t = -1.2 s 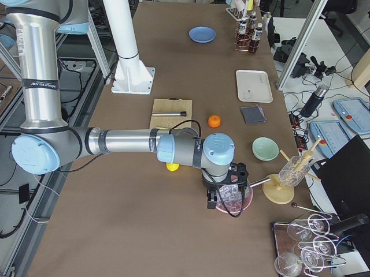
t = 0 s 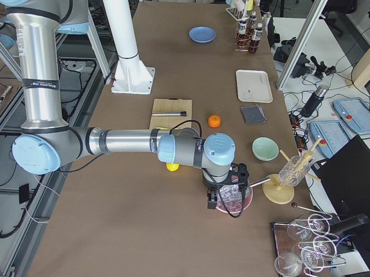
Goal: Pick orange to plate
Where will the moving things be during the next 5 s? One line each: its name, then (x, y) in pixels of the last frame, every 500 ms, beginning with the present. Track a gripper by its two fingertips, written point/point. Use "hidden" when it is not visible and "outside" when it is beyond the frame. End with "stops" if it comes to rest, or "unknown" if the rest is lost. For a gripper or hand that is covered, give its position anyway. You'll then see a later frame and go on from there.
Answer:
robot's left gripper: outside outside outside outside outside outside outside outside outside outside (210, 9)/(208, 12)
robot's right gripper: (211, 181)/(211, 204) (211, 182)/(210, 204) (211, 182)/(210, 204) (211, 181)/(210, 204) (212, 181)/(211, 203) (212, 180)/(211, 203) (211, 181)/(211, 203) (211, 181)/(211, 203) (213, 177)/(213, 200) (216, 169)/(217, 191) (224, 155)/(224, 174)

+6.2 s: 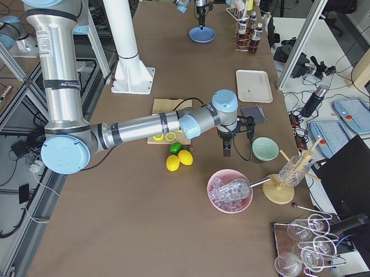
orange: hidden hidden (214, 121) (214, 121) (214, 121) (214, 121) (214, 121) (214, 121) (214, 121) (215, 115) (216, 100)
blue plate: (202, 35) (201, 33) (200, 31) (207, 36) (207, 52) (205, 64) (202, 70) (198, 77) (198, 79) stops
robot's left gripper: (202, 28)/(201, 31) (200, 30)/(199, 31) (203, 25)/(203, 25) (207, 29)/(207, 29) (207, 48)/(207, 48) (205, 58)/(205, 58) (199, 67)/(199, 67) (197, 70)/(197, 71) (197, 69)/(197, 72) (198, 65)/(197, 70) (207, 54)/(205, 59)
robot's right gripper: (228, 137)/(228, 154) (228, 136)/(228, 153) (230, 131)/(230, 148) (229, 122)/(230, 137) (224, 110)/(225, 124) (222, 111)/(223, 123) (219, 113)/(221, 124) (217, 114)/(219, 126) (215, 115)/(215, 126) (216, 113)/(217, 122) (218, 96)/(218, 105)

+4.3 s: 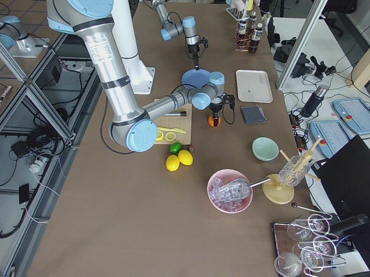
orange: (214, 121) (216, 106) (212, 91) (200, 79) (199, 79) (198, 80) (198, 80) (198, 80) (198, 80) hidden hidden
robot's left gripper: (197, 66)/(197, 71) (202, 60)/(201, 65) (213, 44)/(211, 50) (216, 34)/(214, 40) (215, 24)/(214, 30) (215, 15)/(214, 21) (214, 13)/(213, 19) (214, 11)/(212, 17) outside/(210, 3) outside outside
robot's right gripper: (215, 116)/(215, 126) (219, 103)/(219, 113) (212, 86)/(212, 94) (200, 75)/(200, 83) (197, 76)/(197, 83) (198, 76)/(198, 84) (198, 75)/(199, 83) (200, 66)/(200, 74) (208, 67)/(207, 77) (219, 100)/(220, 112) (222, 133)/(224, 149)

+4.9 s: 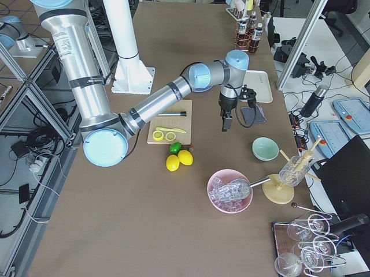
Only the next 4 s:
robot's right gripper: (223, 124)/(224, 139) (217, 153)/(219, 172) (209, 173)/(211, 193) (208, 178)/(209, 199) stops

